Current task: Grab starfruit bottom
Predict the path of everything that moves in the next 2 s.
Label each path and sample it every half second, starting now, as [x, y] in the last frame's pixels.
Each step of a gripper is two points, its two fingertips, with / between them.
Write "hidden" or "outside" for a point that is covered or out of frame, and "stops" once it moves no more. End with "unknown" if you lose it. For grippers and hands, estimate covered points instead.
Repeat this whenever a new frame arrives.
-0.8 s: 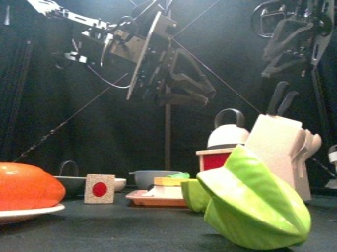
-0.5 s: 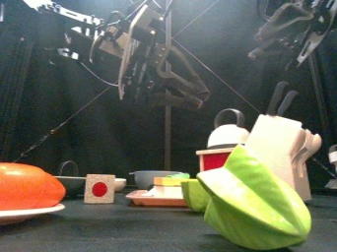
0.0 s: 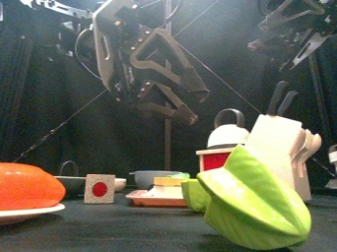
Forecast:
left gripper: [205, 99]/[194, 122] [204, 138]/[192, 152] [203, 176]/[191, 180] [206, 189]/[195, 188] [209, 194]/[199, 192]
right gripper: [260, 28]/[249, 46] [261, 31]/[250, 49] [261, 34]/[250, 52] stops

